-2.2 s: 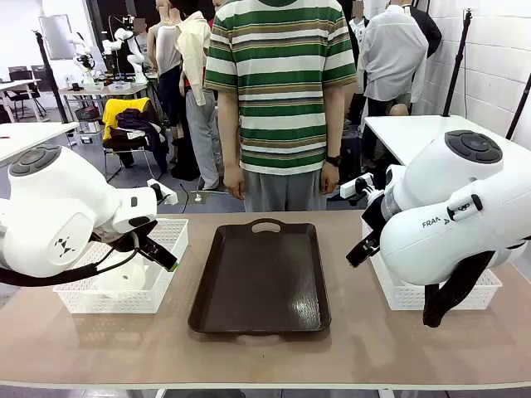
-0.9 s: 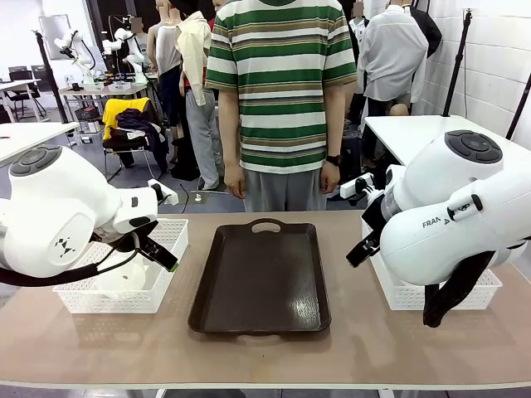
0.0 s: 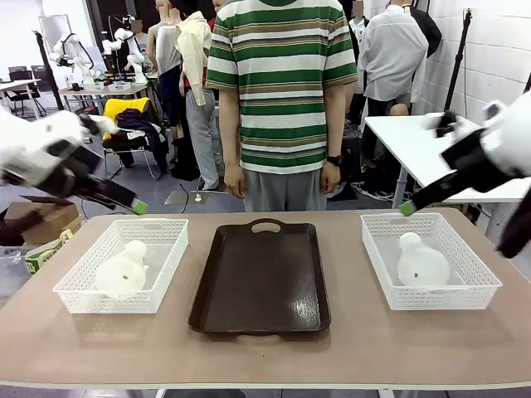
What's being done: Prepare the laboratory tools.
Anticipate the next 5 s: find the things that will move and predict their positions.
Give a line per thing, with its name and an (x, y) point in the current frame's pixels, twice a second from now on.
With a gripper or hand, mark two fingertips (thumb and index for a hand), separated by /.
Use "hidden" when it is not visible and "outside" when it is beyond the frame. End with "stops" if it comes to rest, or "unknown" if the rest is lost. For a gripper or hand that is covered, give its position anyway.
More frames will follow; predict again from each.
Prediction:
hand on the left: (244, 193)/(242, 198) (244, 193)/(243, 198) (244, 193)/(243, 198) (243, 192)/(242, 197) (242, 192)/(241, 197) (241, 192)/(240, 197) (230, 193)/(228, 198) (219, 195)/(219, 200) (219, 196)/(219, 201) (232, 195)/(231, 200) (237, 193)/(236, 198)
hand on the right: (323, 187)/(324, 193) (323, 187)/(324, 192) (322, 185)/(323, 191) (321, 184)/(321, 190) (337, 169)/(345, 174) (365, 144)/(384, 148) (358, 167)/(382, 175) (354, 167)/(379, 173) (355, 167)/(380, 173) (361, 168)/(384, 176) (362, 169)/(385, 176)
robot's left gripper: (140, 208)/(114, 204) (66, 204)/(47, 210) (56, 196)/(41, 205) stops
robot's right gripper: (434, 200)/(409, 210) (490, 205)/(472, 205) (491, 203)/(473, 199) (490, 203)/(471, 199) (491, 203)/(473, 199) (492, 204)/(473, 200) (492, 204)/(473, 200) (492, 204)/(473, 200) (493, 204)/(474, 201) (492, 205)/(473, 201) (464, 182)/(437, 181)

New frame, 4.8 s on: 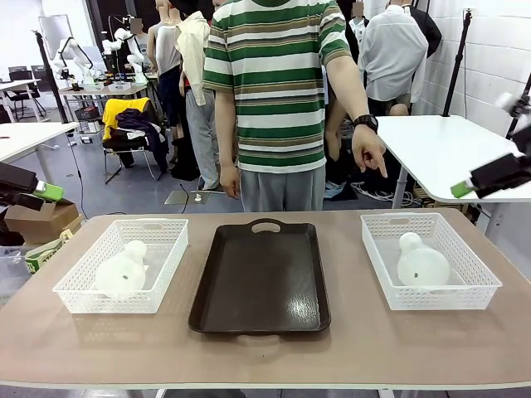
hand on the right: (363, 169)/(386, 177) (362, 169)/(384, 176) (362, 170)/(385, 177) (346, 176)/(360, 183) (324, 184)/(327, 190) stops
robot's right gripper: (478, 197)/(457, 194) (444, 184)/(412, 185) (437, 209)/(400, 212) (431, 236)/(394, 236) (431, 242)/(394, 240) (431, 243)/(394, 241) (434, 242)/(396, 237) (432, 248)/(394, 242) (428, 246)/(392, 242) (427, 248)/(392, 244) (422, 249)/(400, 246)

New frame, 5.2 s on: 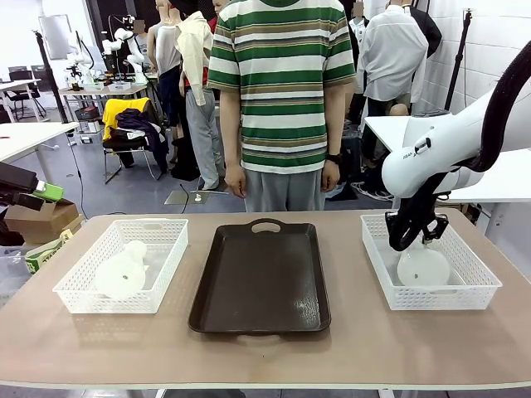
translucent white conical flask: (421, 262) (421, 262) (421, 262) (421, 262) (421, 262) (421, 262) (421, 262) (421, 262) (426, 239) (431, 216) (436, 192)
hand on the left: (245, 193)/(243, 198) (246, 193)/(244, 198) (246, 193)/(244, 198) (246, 193)/(244, 198) (248, 181)/(247, 189) (242, 178)/(238, 190) (233, 178)/(227, 195) (229, 182)/(225, 199) (232, 179)/(227, 195) (235, 175)/(230, 192) (238, 172)/(232, 188)
hand on the right: (323, 186)/(324, 192) (323, 186)/(324, 192) (323, 186)/(324, 192) (323, 186)/(324, 192) (322, 185)/(323, 191) (317, 184)/(318, 190) (311, 182)/(313, 188) (307, 183)/(309, 189) (313, 183)/(314, 188) (319, 182)/(320, 188) (325, 182)/(326, 187)
robot's right gripper: (422, 249)/(401, 247) (422, 250)/(401, 248) (422, 250)/(401, 248) (422, 250)/(401, 248) (422, 250)/(401, 248) (422, 250)/(401, 248) (422, 250)/(401, 248) (422, 250)/(401, 248) (422, 250)/(401, 248) (434, 226)/(412, 225) (434, 165)/(410, 166)

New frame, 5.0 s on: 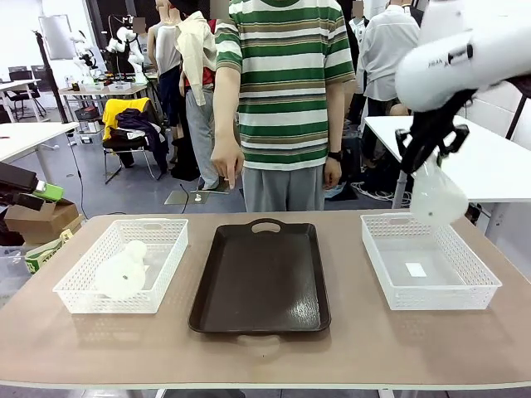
translucent white conical flask: (436, 192) (363, 185) (311, 188) (288, 207) (266, 226) (257, 235) stops
hand on the left: (238, 172)/(232, 188) (238, 173)/(231, 189) (236, 174)/(229, 190) (233, 175)/(227, 191) (229, 176)/(224, 191) (224, 177)/(219, 193) (222, 178)/(217, 194) (227, 176)/(221, 192) (233, 174)/(227, 190) stops
hand on the right: (325, 182)/(326, 187) (326, 182)/(327, 188) (325, 183)/(326, 188) (324, 183)/(325, 189) (322, 183)/(323, 189) (314, 183)/(315, 189) (309, 181)/(310, 187) (315, 183)/(316, 188) (322, 184)/(323, 190) stops
robot's right gripper: (434, 165)/(410, 166) (353, 139)/(332, 144) (289, 166)/(269, 171) (257, 201)/(238, 207) (247, 211)/(228, 217) stops

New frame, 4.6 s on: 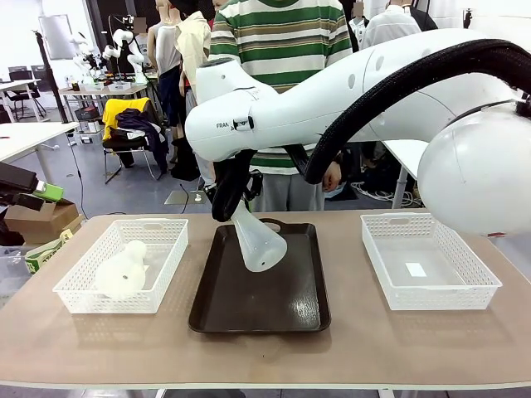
translucent white conical flask: (256, 237) (256, 237) (256, 238) (256, 238) (256, 238) (256, 233) (256, 221) (256, 209) (242, 197) (240, 198) (251, 218)
hand on the left: (234, 174)/(228, 190) (233, 173)/(227, 189) (232, 172)/(226, 188) (229, 170)/(224, 184) (223, 159)/(219, 173) (223, 150)/(219, 163) (231, 142)/(226, 154) (238, 134)/(233, 146) (241, 162)/(237, 171) (243, 191)/(241, 197) (246, 191)/(243, 197)
hand on the right: (324, 186)/(325, 192) (323, 186)/(324, 192) (321, 186)/(322, 192) (319, 186)/(320, 191) (311, 185)/(312, 190) (309, 184)/(311, 190) (316, 184)/(317, 190) (323, 184)/(324, 190) stops
robot's right gripper: (247, 212)/(229, 218) (247, 212)/(229, 218) (247, 212)/(229, 218) (247, 212)/(229, 218) (247, 212)/(229, 218) (247, 212)/(229, 218) (245, 209)/(226, 215) (245, 178)/(227, 182) (249, 177)/(235, 179) (243, 164)/(233, 166) (251, 188)/(243, 195)

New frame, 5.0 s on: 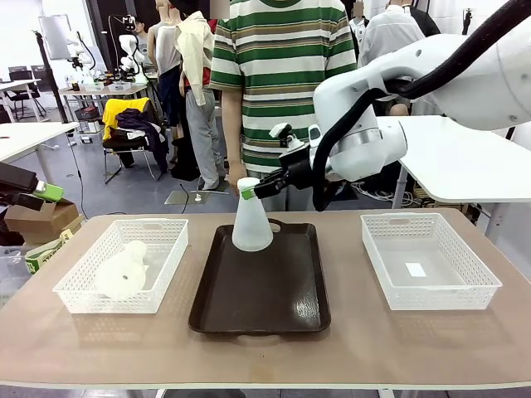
translucent white conical flask: (251, 218) (249, 232) stops
robot's right gripper: (251, 188)/(243, 195) (248, 204)/(240, 211) (248, 203)/(241, 210) (250, 202)/(241, 210) (258, 205)/(246, 218) (264, 208)/(252, 222) (263, 208)/(252, 222) (264, 208)/(252, 222) (303, 189)/(290, 201) (381, 163)/(366, 172) (395, 164)/(379, 171)

